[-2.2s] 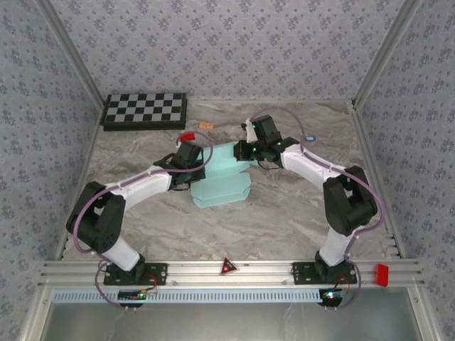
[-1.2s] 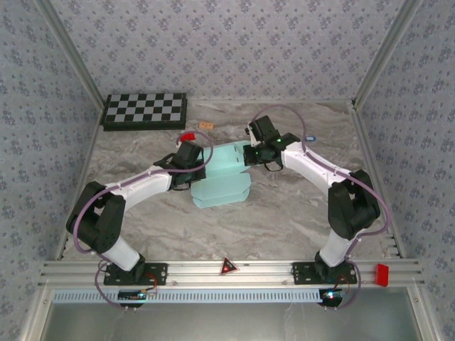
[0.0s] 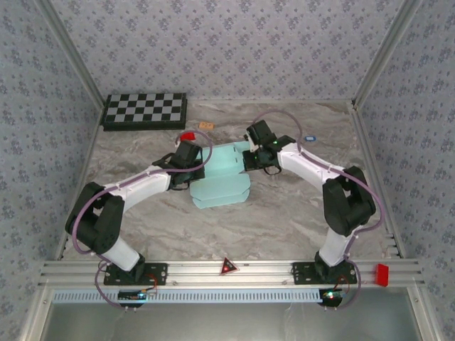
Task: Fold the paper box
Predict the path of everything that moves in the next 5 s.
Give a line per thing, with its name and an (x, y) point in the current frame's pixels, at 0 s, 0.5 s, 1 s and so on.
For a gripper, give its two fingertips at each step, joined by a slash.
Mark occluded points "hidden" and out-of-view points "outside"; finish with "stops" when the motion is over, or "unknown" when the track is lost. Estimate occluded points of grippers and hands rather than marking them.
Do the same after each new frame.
robot's left gripper: (196, 169)/(197, 169) (200, 168)/(201, 168) (200, 168)/(201, 168) (201, 167)/(202, 167) (202, 165)/(203, 164) stops
robot's right gripper: (249, 163)/(249, 163) (242, 159)/(242, 159) (239, 161)/(239, 161) (242, 159)/(243, 159) (253, 149)/(258, 148) (273, 152)/(278, 152) (262, 156)/(268, 156) (253, 160)/(258, 159) (247, 162)/(252, 160) (242, 165)/(248, 163) (240, 163)/(248, 160)

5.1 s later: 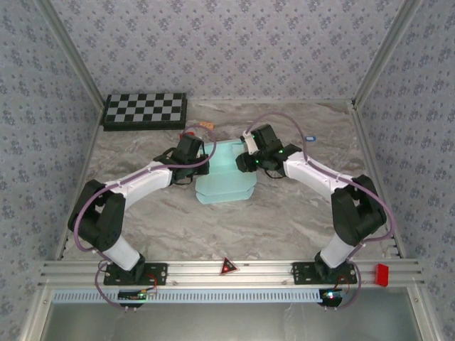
robot's right gripper: (240, 163)/(248, 160) (242, 158)/(251, 155) (243, 158)/(251, 155) (245, 159)/(251, 156) (247, 158)/(252, 155) (250, 156)/(253, 155) (251, 154)/(253, 154) (252, 155)/(254, 154) (248, 158)/(252, 156) (244, 160)/(250, 158) (245, 157)/(252, 154)

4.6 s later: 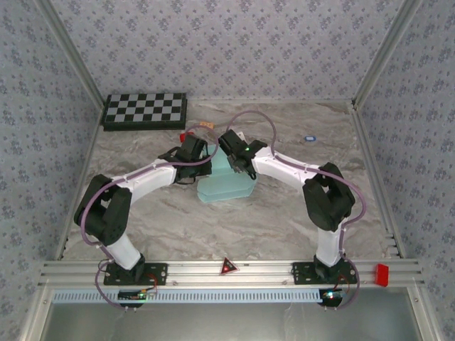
mint green paper box: (227, 171) (227, 170) (227, 170) (228, 169) (229, 169) (229, 169) (227, 170) (227, 167) (224, 161) (219, 153) (218, 152)
robot's left gripper: (206, 166)/(207, 166) (206, 166)/(207, 166) (206, 165)/(207, 165) (206, 165)/(207, 165) (207, 165)/(208, 165) (207, 166)/(208, 166) (206, 168)/(207, 168) (204, 165)/(205, 165) (198, 165)/(199, 164) (192, 163)/(193, 162) (192, 166)/(193, 165)
robot's right gripper: (243, 160)/(250, 158) (246, 154)/(253, 152) (244, 147)/(251, 144) (245, 146)/(249, 145) (247, 145)/(250, 144) (246, 147)/(250, 146) (241, 154)/(251, 150) (238, 152)/(253, 147) (252, 145)/(269, 145) (246, 163)/(260, 165) (236, 159)/(247, 163)

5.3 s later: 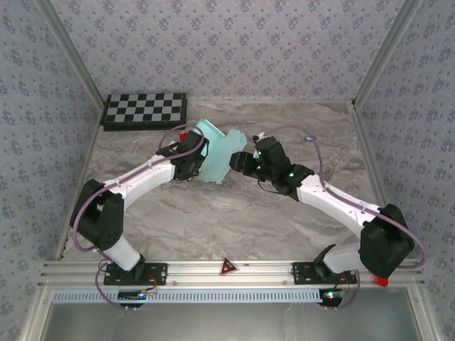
mint green paper box: (218, 151) (218, 152) (219, 154) (222, 158) (232, 158) (239, 159) (247, 168) (253, 171) (250, 170) stops
robot's left gripper: (192, 165)/(193, 164) (192, 165)/(193, 164) (191, 170)/(193, 167) (191, 176)/(200, 163) (188, 173)/(202, 159) (180, 158)/(199, 152) (169, 154)/(188, 153) (171, 158)/(190, 158) (172, 161)/(191, 160) (174, 162)/(193, 162) (187, 163)/(203, 167)
robot's right gripper: (232, 160)/(242, 163) (234, 162)/(237, 163) (234, 163)/(234, 163) (239, 164)/(240, 164) (250, 161)/(251, 161) (260, 152)/(261, 152) (263, 154)/(263, 154) (261, 155)/(261, 155) (251, 151)/(251, 150) (248, 154)/(247, 142) (263, 139)/(269, 124)

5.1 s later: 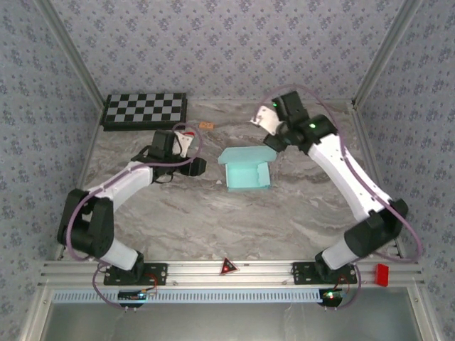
robot's left gripper: (190, 162)/(204, 165) (204, 150)/(214, 158) (213, 154)/(221, 162) (220, 153)/(224, 157) (224, 155)/(225, 156) (220, 161)/(220, 161) (214, 165)/(214, 165) stops
robot's right gripper: (271, 139)/(280, 125) (290, 171)/(307, 167) (288, 174)/(305, 172) (288, 180)/(306, 178) (288, 182)/(306, 181) (282, 179)/(299, 178) (270, 177)/(282, 179) (262, 174)/(271, 176) (259, 175)/(267, 176) stops

